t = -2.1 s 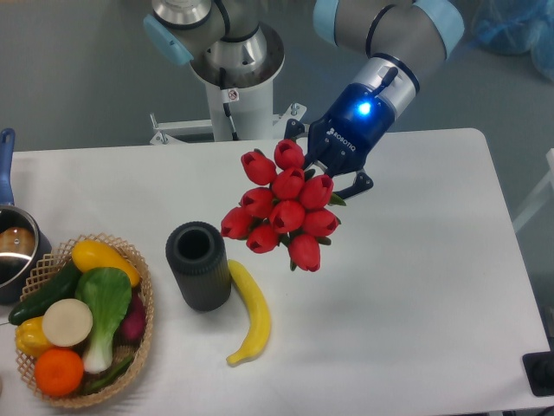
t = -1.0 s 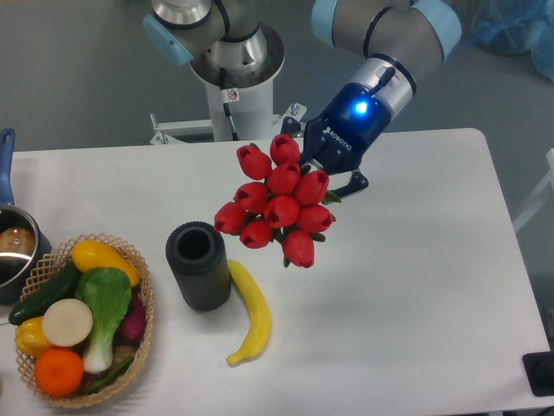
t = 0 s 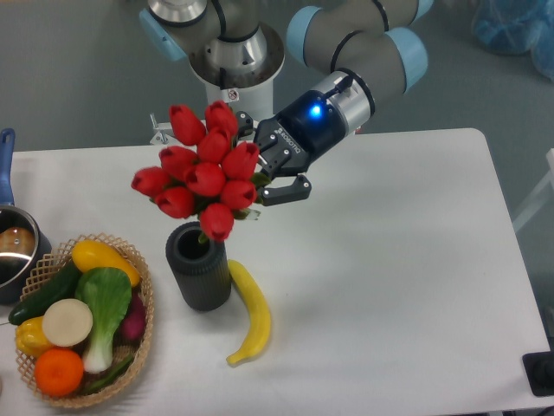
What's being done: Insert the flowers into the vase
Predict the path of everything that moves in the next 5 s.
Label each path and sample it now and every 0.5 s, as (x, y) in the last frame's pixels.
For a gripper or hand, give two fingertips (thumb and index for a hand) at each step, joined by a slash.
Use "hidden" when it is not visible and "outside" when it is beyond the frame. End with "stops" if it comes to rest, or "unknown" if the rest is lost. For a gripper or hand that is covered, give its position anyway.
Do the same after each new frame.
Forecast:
red tulip bouquet: (204, 172) (194, 157) (188, 150) (181, 153) (181, 159) (180, 165) (177, 170) (179, 180) (182, 185) (184, 189) (185, 192)
gripper: (225, 213)/(208, 194) (203, 201)/(188, 182) (193, 198)/(180, 178) (186, 201)/(173, 181) (186, 204)/(173, 184) (184, 207)/(171, 188) (183, 212)/(170, 194) (185, 222)/(172, 205) (189, 224)/(176, 207) (189, 227)/(176, 209) (190, 228)/(177, 211)

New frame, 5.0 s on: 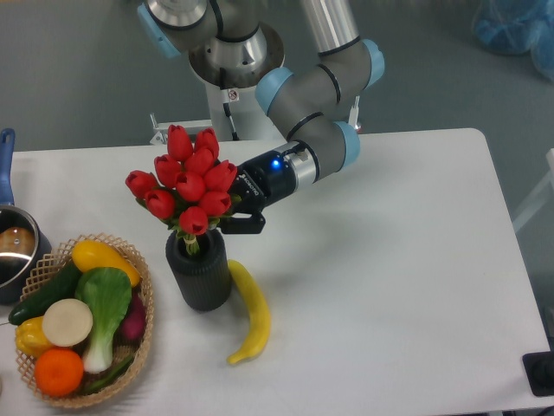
red tulip bouquet: (185, 192) (189, 199) (190, 201) (190, 204) (190, 206) (190, 208) (190, 212) (191, 215) (193, 218) (198, 219) (204, 220)
gripper: (190, 228)/(177, 211) (194, 236)/(181, 219) (195, 236)/(182, 220) (195, 239)/(182, 222) (195, 240)/(182, 223) (195, 241)/(181, 224) (197, 245)/(183, 228) (197, 247)/(184, 230) (200, 250)/(186, 233) (202, 252)/(188, 234) (204, 252)/(189, 233)

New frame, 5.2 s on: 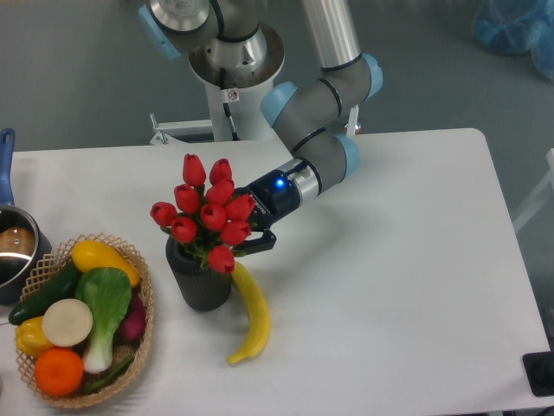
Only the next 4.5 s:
red tulip bouquet: (206, 220) (215, 222) (213, 229) (213, 237) (216, 244) (220, 247) (216, 237) (210, 233) (203, 232) (197, 231)
dark ribbed vase: (199, 266) (201, 267) (203, 268) (213, 264) (219, 263) (220, 264) (218, 260) (217, 258) (215, 262) (214, 269)
human hand: outside outside outside outside outside outside outside (188, 356)/(186, 347) (187, 324)/(208, 306) (187, 281)/(238, 252)
gripper: (207, 253)/(190, 232) (219, 257)/(192, 225) (227, 259)/(192, 218) (237, 269)/(203, 228) (255, 266)/(218, 224) (255, 263)/(217, 220) (259, 259)/(221, 218) (261, 254)/(225, 216) (292, 237)/(252, 205) (363, 200)/(318, 177)

